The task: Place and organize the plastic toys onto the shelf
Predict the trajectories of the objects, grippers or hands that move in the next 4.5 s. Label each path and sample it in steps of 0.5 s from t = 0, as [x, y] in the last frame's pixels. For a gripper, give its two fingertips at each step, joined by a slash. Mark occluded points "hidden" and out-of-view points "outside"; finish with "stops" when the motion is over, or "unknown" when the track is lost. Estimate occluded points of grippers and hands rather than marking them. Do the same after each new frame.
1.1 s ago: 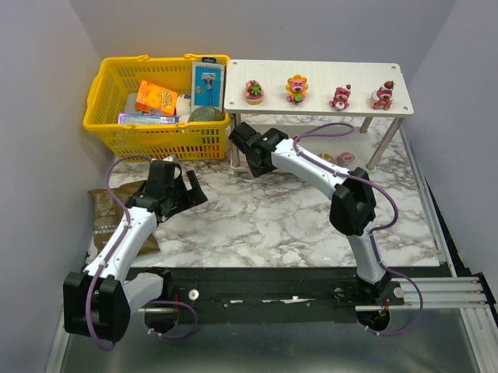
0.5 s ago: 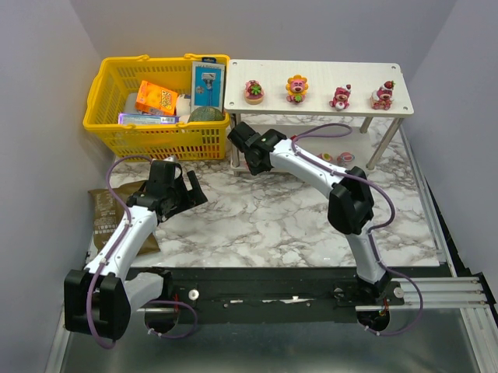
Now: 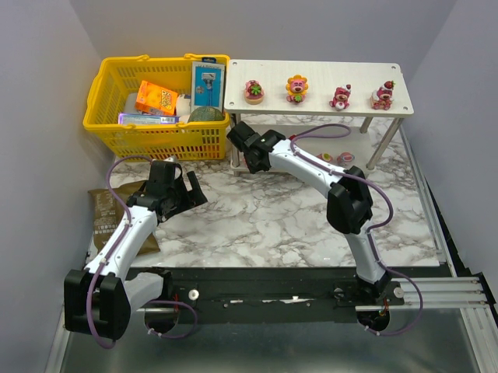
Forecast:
robot's left gripper: [183, 208]/[206, 199] [183, 208]/[206, 199] [183, 208]/[206, 199] [183, 208]/[206, 199] [183, 208]/[206, 199] [183, 208]/[206, 199] [183, 208]/[206, 199] [183, 207]/[206, 197] [181, 201]/[205, 192] [172, 176]/[197, 167]
robot's right gripper: [250, 155]/[253, 164] [250, 154]/[253, 164] [249, 153]/[252, 164] [250, 150]/[253, 163] [249, 148]/[253, 164] [250, 145]/[254, 164] [253, 142]/[257, 163] [260, 150]/[266, 171] [288, 166]/[301, 183] [339, 177]/[358, 188]

